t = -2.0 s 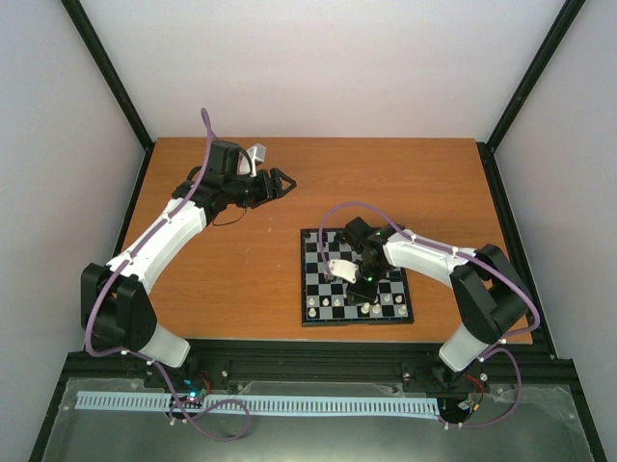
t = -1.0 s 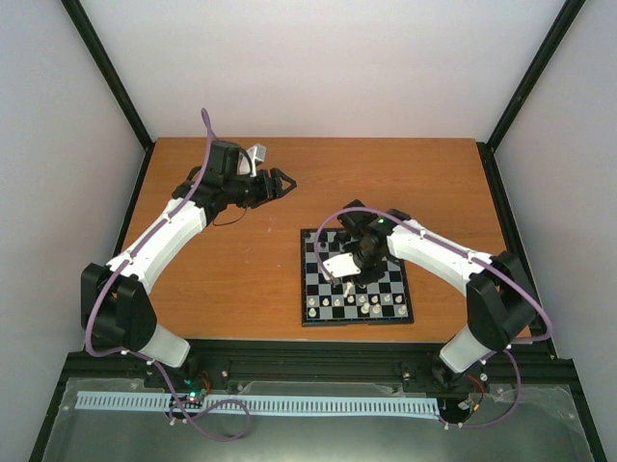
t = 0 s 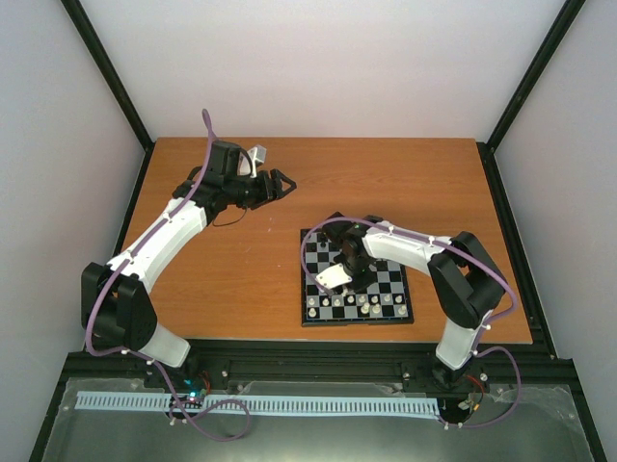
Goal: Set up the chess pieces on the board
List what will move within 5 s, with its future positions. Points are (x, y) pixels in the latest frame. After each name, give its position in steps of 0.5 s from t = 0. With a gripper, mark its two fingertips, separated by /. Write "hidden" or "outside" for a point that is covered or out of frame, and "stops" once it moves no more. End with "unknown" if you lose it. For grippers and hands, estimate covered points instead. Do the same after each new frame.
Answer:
white chess piece: (346, 289) (346, 273) (347, 255) (353, 245) (353, 245) (351, 246) (346, 250) hidden hidden hidden hidden
robot's left gripper: (276, 193)/(295, 185) (276, 193)/(295, 185) (283, 194)/(298, 190) (320, 237)/(334, 238) (344, 245)/(354, 246) (352, 246)/(355, 246) (342, 253)/(346, 254) (347, 298)/(350, 302) (347, 305)/(351, 310) (350, 307)/(355, 312) (348, 304)/(356, 314)
robot's right gripper: (351, 289)/(347, 283) (347, 283)/(345, 278) (349, 263)/(349, 258) (356, 251)/(357, 248) (354, 252)/(356, 249) (354, 253)/(356, 249) (381, 242)/(389, 232) (386, 254)/(397, 243) (390, 248)/(403, 238) stops

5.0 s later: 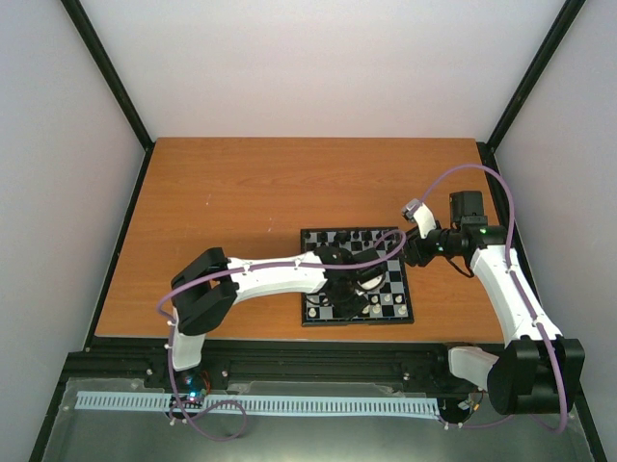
short white chess piece: hidden (362, 282) (362, 282) (362, 282) (362, 282) (362, 282) (362, 282) (362, 282) (362, 282) (362, 282) (360, 295)
white chess knight: hidden (349, 269) hidden hidden hidden hidden hidden (361, 246) hidden hidden hidden
robot's left gripper: (347, 303)/(356, 314) (329, 266)/(344, 279) (333, 265)/(344, 276) (352, 261)/(359, 271) (344, 265)/(351, 276) (345, 269)/(348, 275) (344, 267)/(348, 273) (357, 251)/(361, 256) (363, 254)/(367, 260) stops
robot's right gripper: (389, 249)/(402, 239) (389, 250)/(402, 239) (394, 247)/(408, 237) (400, 245)/(414, 236) (400, 245)/(414, 236) (399, 246)/(413, 237) (396, 244)/(408, 237) (380, 242)/(383, 241) (367, 251)/(369, 251) stops

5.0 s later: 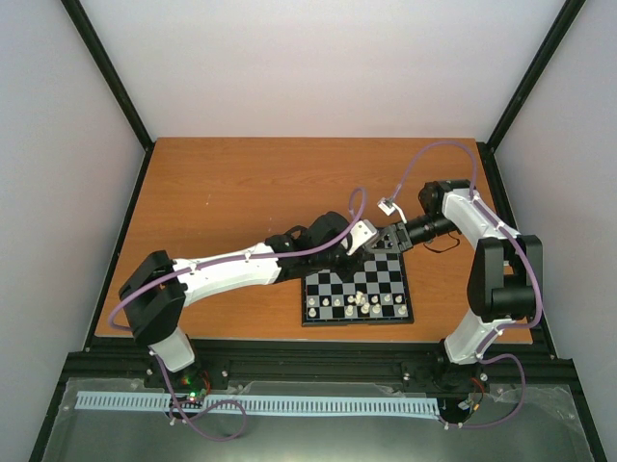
robot's left gripper: (364, 252)/(369, 259) (351, 245)/(359, 254) (330, 256)/(340, 264) (323, 257)/(334, 265) (323, 258)/(333, 265) (323, 258)/(333, 265) (323, 259)/(334, 267) (349, 251)/(360, 258) (363, 254)/(372, 261) (364, 249)/(374, 256) (362, 248)/(373, 256)
robot's right gripper: (366, 250)/(367, 249) (378, 246)/(381, 244) (376, 243)/(380, 239) (365, 250)/(369, 245) (366, 248)/(371, 243) (364, 252)/(368, 247) (362, 258)/(365, 253) (410, 234)/(422, 228) (413, 243)/(425, 238) stops

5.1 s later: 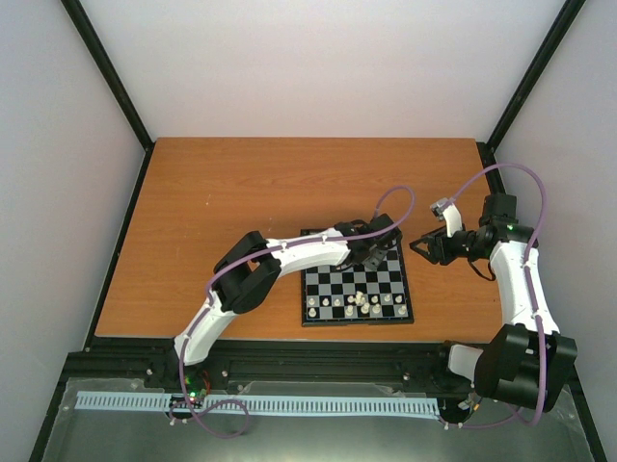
white chess knight: hidden hidden hidden hidden (372, 255) hidden hidden hidden (362, 256) (335, 261) hidden
robot's left gripper: (362, 246)/(373, 254) (365, 247)/(373, 252) (357, 258)/(363, 261) (359, 257)/(364, 261) (368, 256)/(373, 261) (372, 257)/(376, 263) (373, 257)/(378, 263) (366, 248)/(378, 261) (318, 178)/(349, 191) (266, 186)/(294, 185) (262, 182)/(289, 181)
robot's right gripper: (411, 245)/(422, 239) (411, 245)/(420, 240) (410, 246)/(419, 240) (393, 247)/(399, 245) (377, 251)/(379, 252) (375, 253)/(376, 254) (373, 255)/(373, 255) (373, 253)/(373, 254) (370, 247)/(370, 247) (329, 277)/(329, 276) (323, 303)/(323, 301)

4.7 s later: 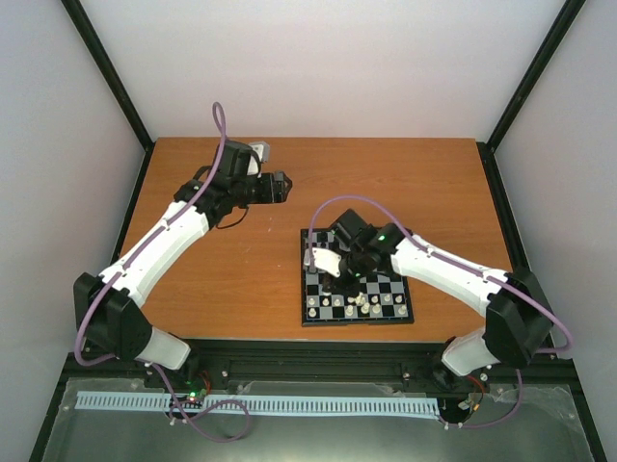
robot's left gripper: (265, 186)/(292, 184) (261, 182)/(288, 181) (261, 182)/(288, 181) (261, 182)/(288, 181) (275, 192)/(297, 191) (269, 231)/(291, 231) (262, 242)/(283, 242) (271, 251)/(291, 252) (289, 260)/(308, 264) (301, 262)/(320, 266) (326, 259)/(342, 267)
robot's right gripper: (324, 289)/(324, 288) (323, 305)/(323, 303) (321, 311)/(321, 309) (322, 315)/(321, 307) (345, 275)/(349, 264) (340, 274)/(346, 263) (333, 266)/(337, 260) (336, 273)/(338, 268) (352, 286)/(354, 280) (359, 287)/(361, 279) (365, 282)/(368, 275)

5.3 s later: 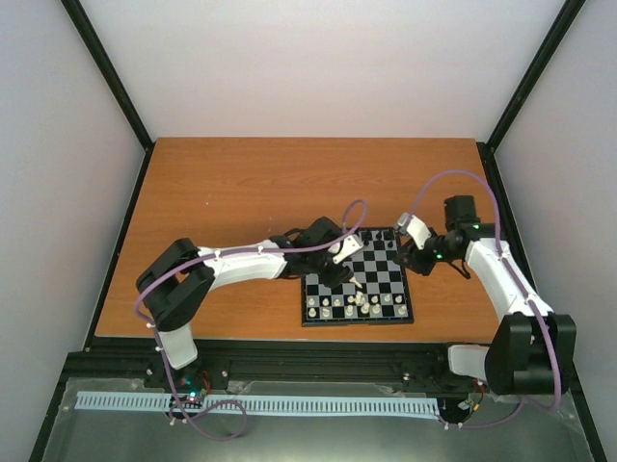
white chess bishop: (355, 281) (355, 281) (355, 281) (355, 279) (357, 271) (364, 263) (366, 262) (367, 260) (367, 257) (363, 253) (341, 280)
robot's left gripper: (342, 263)/(352, 278) (358, 271)/(361, 284) (354, 276)/(356, 287) (352, 274)/(354, 282) (353, 265)/(356, 270) (357, 265)/(361, 268) (361, 260)/(365, 263) (363, 261)/(367, 264) (362, 259)/(368, 264) (323, 188)/(347, 197) (249, 183)/(287, 188)
robot's right gripper: (394, 260)/(400, 252) (403, 272)/(408, 264) (401, 273)/(406, 266) (400, 275)/(405, 268) (395, 260)/(400, 254) (380, 263)/(384, 261) (374, 259)/(378, 258) (369, 259)/(371, 259) (369, 260)/(370, 260) (368, 251)/(370, 250) (343, 286)/(343, 283)

